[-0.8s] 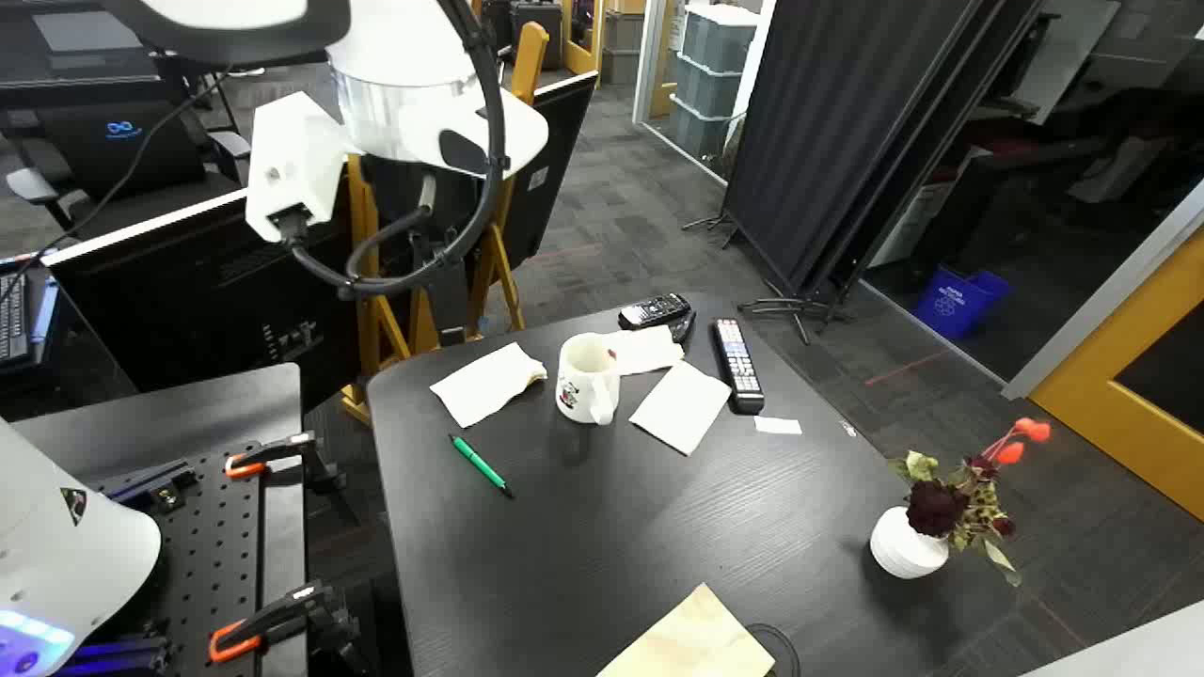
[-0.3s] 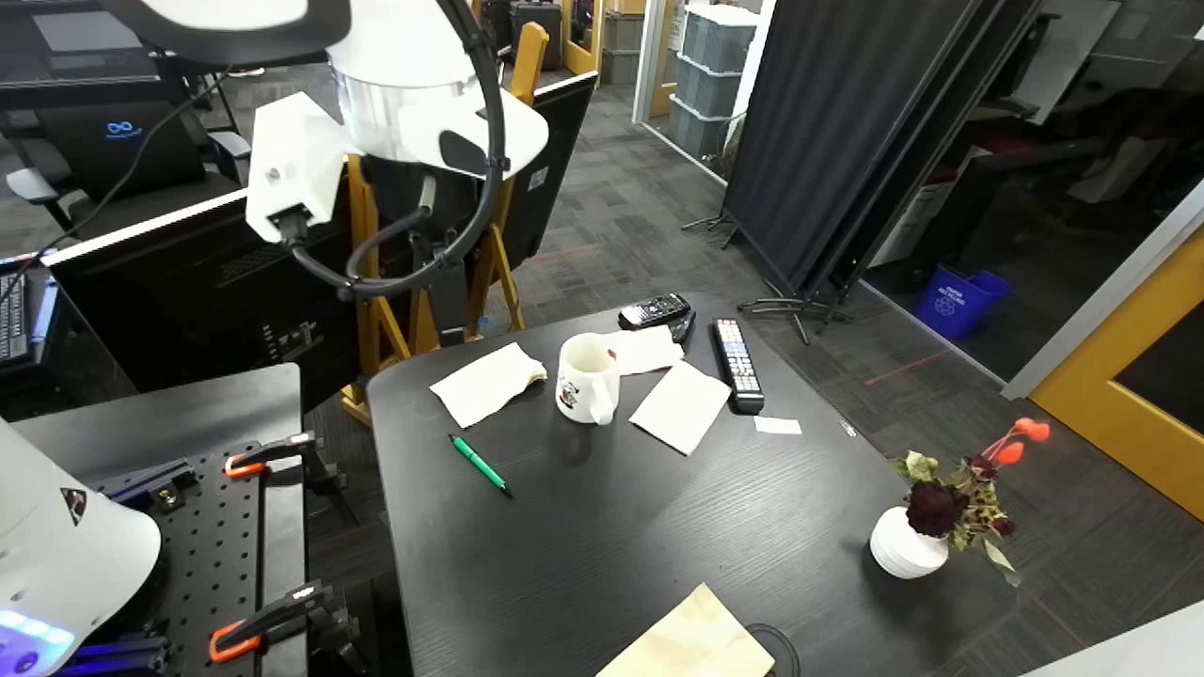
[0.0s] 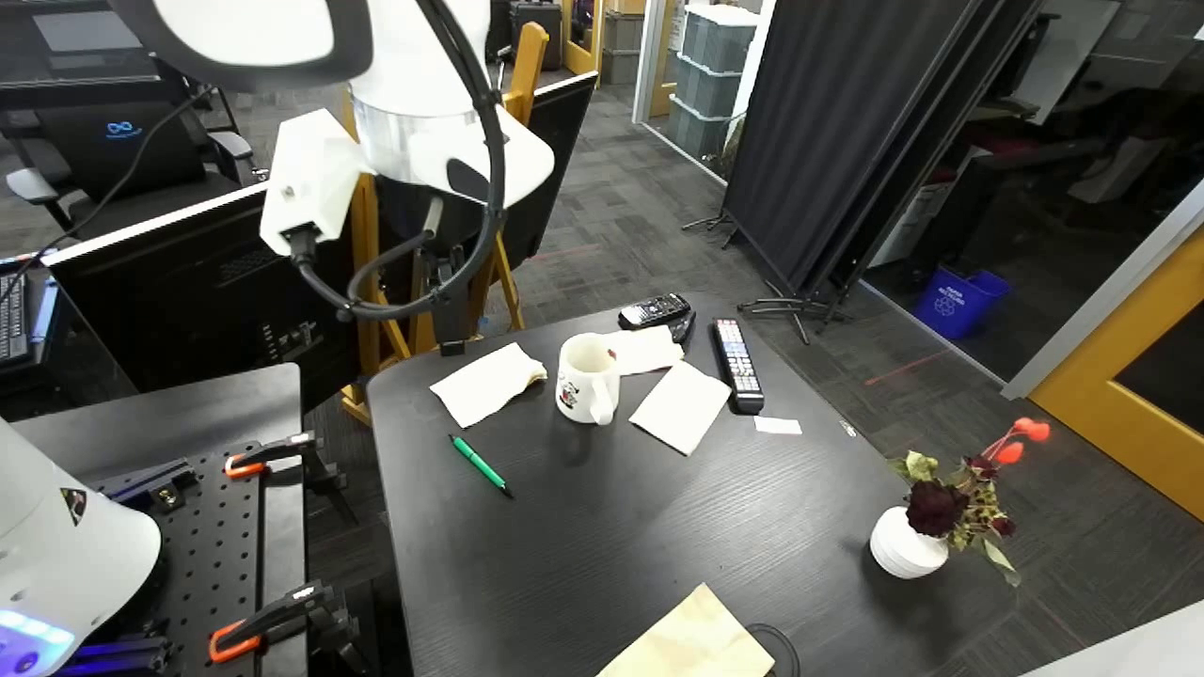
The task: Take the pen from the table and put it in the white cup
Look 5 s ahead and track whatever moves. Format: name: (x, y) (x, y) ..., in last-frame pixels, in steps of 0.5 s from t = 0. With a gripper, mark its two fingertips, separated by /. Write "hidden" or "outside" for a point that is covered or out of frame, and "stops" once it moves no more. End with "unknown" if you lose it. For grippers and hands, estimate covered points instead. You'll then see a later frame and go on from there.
green pen: (482, 466) (482, 466) (482, 466) (482, 466) (482, 466) (482, 466) (482, 466) (482, 466) (482, 466) (482, 466) (505, 450)
gripper: (457, 349)/(445, 288) (447, 379)/(463, 322) (434, 415)/(470, 364) (430, 442)/(476, 396) (435, 478)/(487, 435) (454, 489)/(506, 447) (461, 491)/(512, 450) (457, 499)/(506, 461) (478, 487)/(500, 470) (490, 480)/(496, 474) (516, 463)/(521, 458)

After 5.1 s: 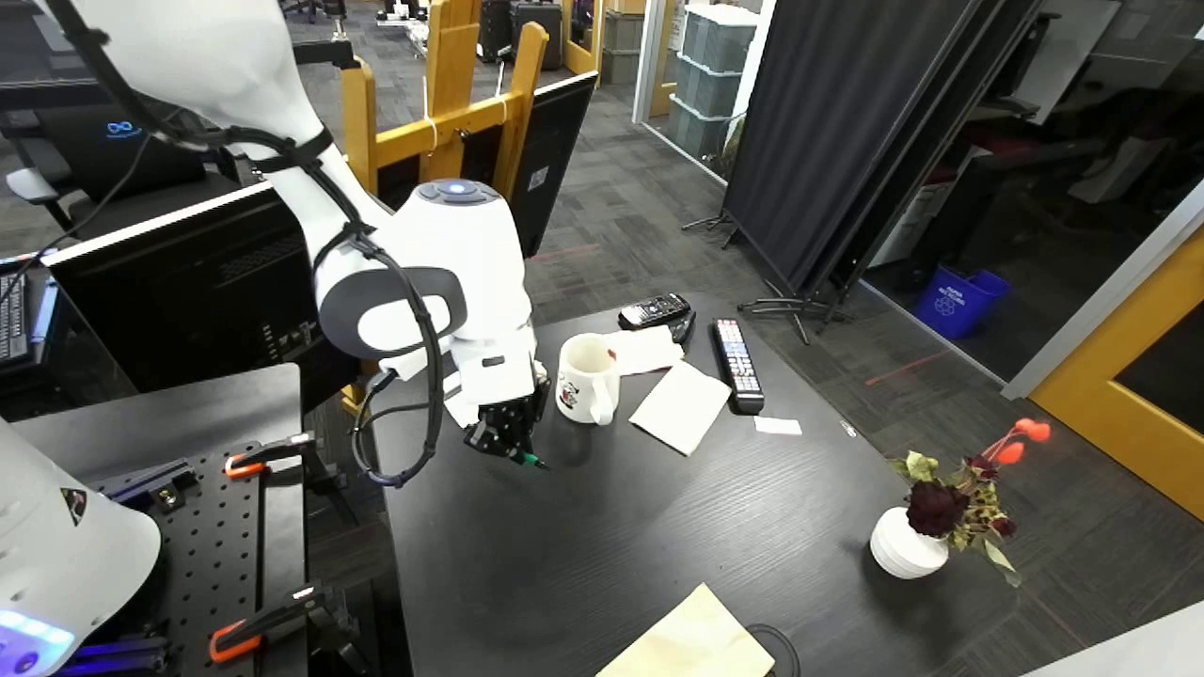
green pen: (508, 448) (524, 386) (538, 290) (562, 262) (588, 267) (608, 277) (630, 282) (627, 299) (600, 318) (608, 323) (593, 374)
gripper: (520, 458)/(525, 452) (543, 394)/(546, 387) (556, 295)/(558, 289) (581, 259)/(582, 255) (605, 262)/(606, 259) (621, 272)/(623, 269) (644, 276)/(646, 273) (632, 295)/(636, 292) (608, 314)/(612, 311) (617, 316)/(621, 313) (607, 326)/(628, 314)

